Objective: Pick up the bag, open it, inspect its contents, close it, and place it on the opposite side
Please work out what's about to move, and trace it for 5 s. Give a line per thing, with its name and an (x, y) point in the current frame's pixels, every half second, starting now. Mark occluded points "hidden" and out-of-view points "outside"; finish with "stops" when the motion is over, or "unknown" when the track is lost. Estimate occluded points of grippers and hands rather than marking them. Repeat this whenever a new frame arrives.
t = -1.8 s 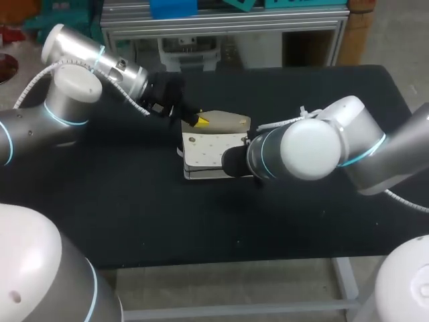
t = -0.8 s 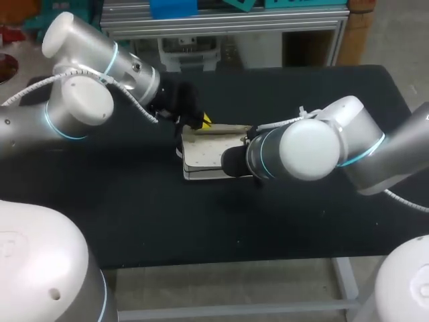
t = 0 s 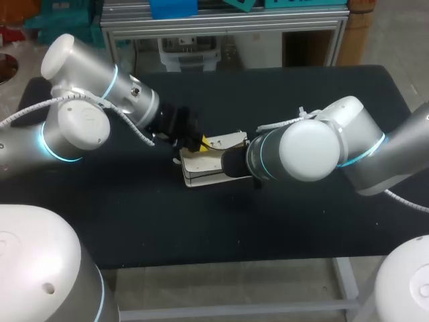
robot's left gripper: (204, 146) (205, 149) (204, 138) (205, 145) (204, 153) (204, 146) (204, 141) (204, 155) (204, 152) (202, 144) (200, 137)

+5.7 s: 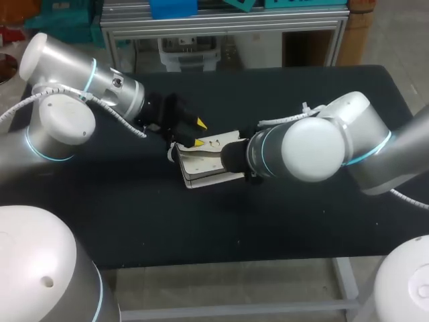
robot's left gripper: (200, 134) (187, 123) (179, 122) (176, 120) (176, 119) (176, 123) (173, 129) (175, 132) (176, 135) (175, 141) (178, 143)
robot's right gripper: (244, 153) (246, 132) (262, 127) (271, 117) (272, 111) (267, 117) (269, 117) (269, 116) (266, 119) (258, 127) (250, 132)

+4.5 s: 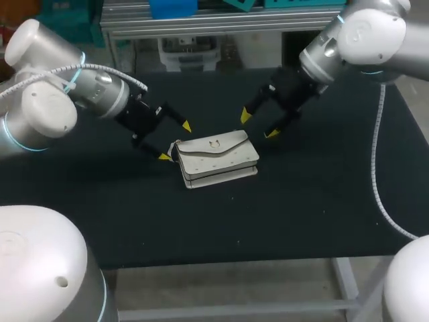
robot's left gripper: (175, 141) (178, 143) (180, 146) (180, 147) (179, 144) (181, 145) (178, 147) (179, 149) stops
robot's right gripper: (258, 127) (250, 132) (244, 135) (240, 137) (239, 138) (240, 142) (243, 142) (243, 141) (244, 146) (244, 146) (244, 142)

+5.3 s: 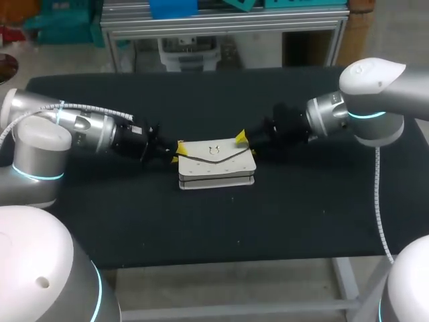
white flap handbag: (216, 163) (215, 162) (216, 162) (216, 160) (216, 160) (217, 160) (214, 156) (209, 148) (197, 138) (170, 125) (137, 110)
robot's left gripper: (182, 154) (182, 152) (181, 152) (181, 152) (178, 155) (182, 159) (182, 158) (173, 142) (171, 137) (135, 118) (99, 100)
robot's right gripper: (243, 146) (244, 146) (248, 144) (246, 145) (257, 142) (275, 134) (290, 130) (313, 116) (319, 117) (349, 96) (364, 86)

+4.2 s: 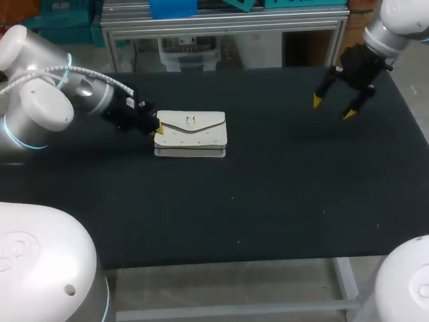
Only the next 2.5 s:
white flap handbag: (190, 134) (157, 119) (124, 104) (99, 95) (87, 93) (78, 91)
robot's left gripper: (159, 130) (121, 109) (87, 96) (65, 90) (51, 88) (46, 89)
robot's right gripper: (332, 109) (355, 91) (367, 81) (373, 72) (368, 65) (365, 63)

